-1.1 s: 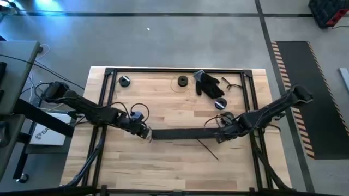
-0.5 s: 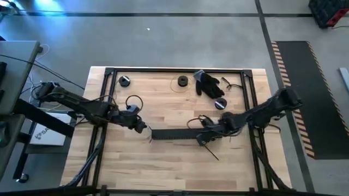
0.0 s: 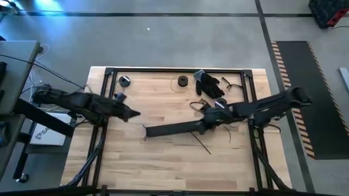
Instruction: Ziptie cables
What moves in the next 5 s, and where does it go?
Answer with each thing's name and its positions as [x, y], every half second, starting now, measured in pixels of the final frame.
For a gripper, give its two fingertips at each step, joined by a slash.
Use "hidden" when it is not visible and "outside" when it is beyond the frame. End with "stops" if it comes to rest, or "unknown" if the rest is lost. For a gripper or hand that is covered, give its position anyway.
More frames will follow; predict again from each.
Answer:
left gripper: [140, 115]/[140, 113] [119, 94]/[119, 92] [128, 102]/[129, 100] [136, 110]/[136, 108] [139, 111]/[139, 109] [140, 111]/[140, 110] [141, 112]/[141, 111] [141, 112]/[141, 111] [140, 114]/[141, 112] [140, 116]/[141, 114] [140, 118]/[141, 116]
right gripper: [201, 134]/[196, 125] [222, 112]/[222, 110] [226, 115]/[226, 113] [222, 117]/[222, 115] stops

